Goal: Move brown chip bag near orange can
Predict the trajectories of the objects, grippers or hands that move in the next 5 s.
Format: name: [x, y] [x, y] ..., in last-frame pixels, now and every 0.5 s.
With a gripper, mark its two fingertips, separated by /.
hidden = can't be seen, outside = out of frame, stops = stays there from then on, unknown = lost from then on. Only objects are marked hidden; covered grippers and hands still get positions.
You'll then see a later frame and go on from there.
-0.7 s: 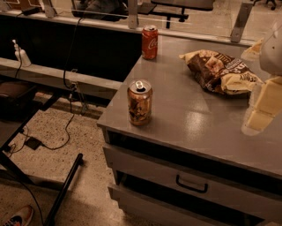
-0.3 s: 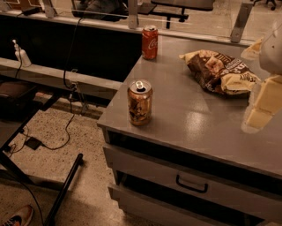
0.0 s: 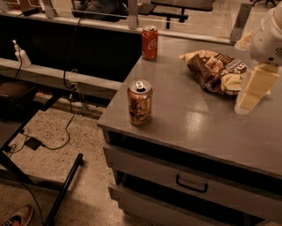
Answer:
brown chip bag: [222, 73] [222, 72] [222, 70] [221, 68] [220, 66] [222, 66] [230, 64] [233, 65] [223, 72] [208, 79] [199, 83]
robot gripper: [240, 111]/[235, 47] [228, 98]/[230, 46] [223, 89]/[226, 52] [220, 83]/[223, 61] [218, 76]/[219, 70] [219, 75]/[221, 70] [225, 66]/[226, 61] [226, 59]/[227, 55] [214, 65]/[215, 61] [200, 74]/[200, 70] [191, 79]/[191, 74]

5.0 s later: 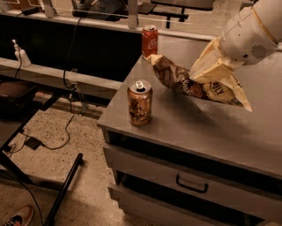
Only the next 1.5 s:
brown chip bag: [199, 83] [197, 83] [198, 86] [201, 91]
robot gripper: [191, 79]/[191, 74] [189, 79]/[190, 74] [194, 89]/[189, 63] [203, 103]/[190, 46]

